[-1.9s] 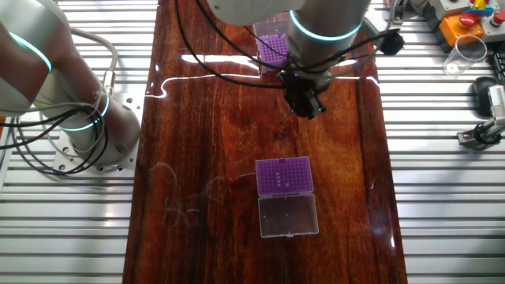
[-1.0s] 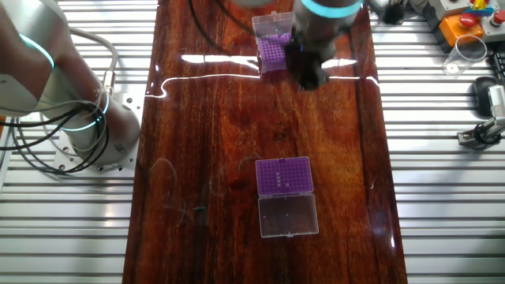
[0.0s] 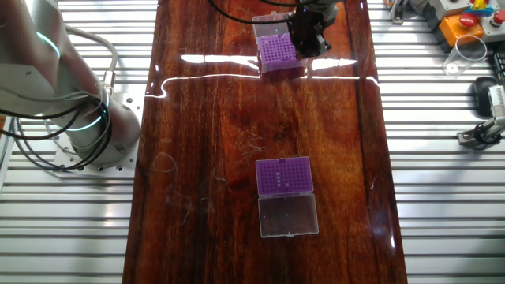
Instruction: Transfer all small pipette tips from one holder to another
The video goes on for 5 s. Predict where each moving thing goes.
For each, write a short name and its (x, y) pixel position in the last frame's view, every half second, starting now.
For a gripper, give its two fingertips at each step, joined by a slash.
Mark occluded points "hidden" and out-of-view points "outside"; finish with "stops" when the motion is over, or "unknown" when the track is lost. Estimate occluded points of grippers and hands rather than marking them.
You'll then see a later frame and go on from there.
gripper: (298, 56)/(298, 56) (282, 44)/(282, 44) (281, 42)/(281, 42) (282, 42)/(282, 42) (275, 36)/(278, 38) (267, 34)/(271, 40) (265, 37)/(270, 42) stops

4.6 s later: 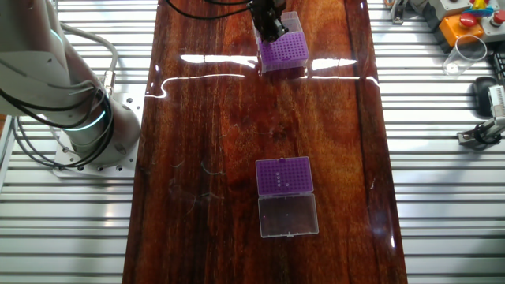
small clear pipette tip: (265, 44) (265, 39) (265, 34) (266, 35) (268, 44) (270, 53) (270, 55) (270, 55) (268, 74) (275, 106) (275, 106)
gripper: (264, 40)/(267, 44) (267, 40)/(267, 41) (266, 31)/(267, 32) (269, 33)/(270, 33) (272, 50)/(273, 51) (273, 50)/(274, 51) (273, 50)/(273, 51) (272, 50)/(273, 51) (270, 72)/(270, 73) (277, 99)/(278, 100) (276, 100)/(277, 101)

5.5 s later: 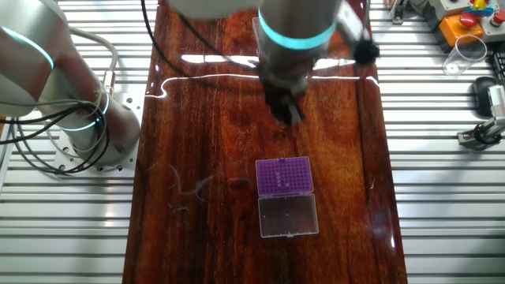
small clear pipette tip: (276, 124) (290, 153) (288, 162) (286, 171) (284, 177) (285, 177) (286, 177) hidden hidden hidden hidden
gripper: (277, 115)/(278, 116) (292, 147)/(293, 148) (291, 167)/(292, 167) (287, 174)/(287, 175) (287, 174)/(288, 175) (287, 174)/(288, 175) (286, 174)/(287, 175) (289, 177)/(290, 177) stops

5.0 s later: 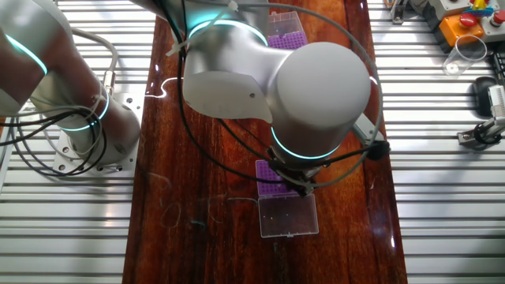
gripper: (288, 179)/(288, 180) (286, 177)/(290, 182) (286, 156)/(291, 163) (278, 140)/(282, 147) (280, 144)/(280, 144) (281, 142)/(281, 142) (288, 103)/(293, 109) (293, 78)/(294, 80) (293, 77)/(293, 77) (290, 53)/(290, 53) (289, 47)/(289, 47)

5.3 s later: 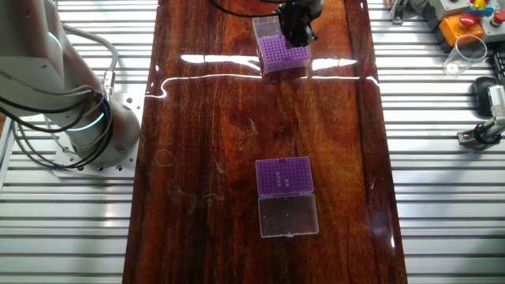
gripper: (289, 47)/(289, 47) (286, 41)/(290, 46) (279, 36)/(284, 42) (280, 37)/(285, 41) (282, 37)/(288, 40) (283, 38)/(290, 39) stops

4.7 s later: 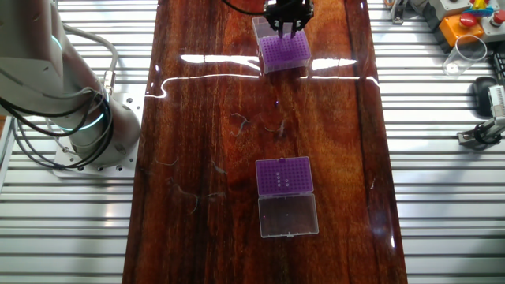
small clear pipette tip: (286, 40) (286, 40) (286, 40) (286, 40) (286, 40) (286, 39) (285, 38) (285, 38) (282, 35) (284, 38) (285, 55)
gripper: (282, 36)/(290, 36) (282, 36)/(289, 36) (282, 36)/(289, 35) (285, 37)/(285, 37) (283, 38)/(289, 38) (283, 37)/(290, 37) (285, 37)/(287, 37) (284, 34)/(285, 34) (282, 29)/(283, 29) (286, 36)/(287, 36) (285, 50)/(286, 50)

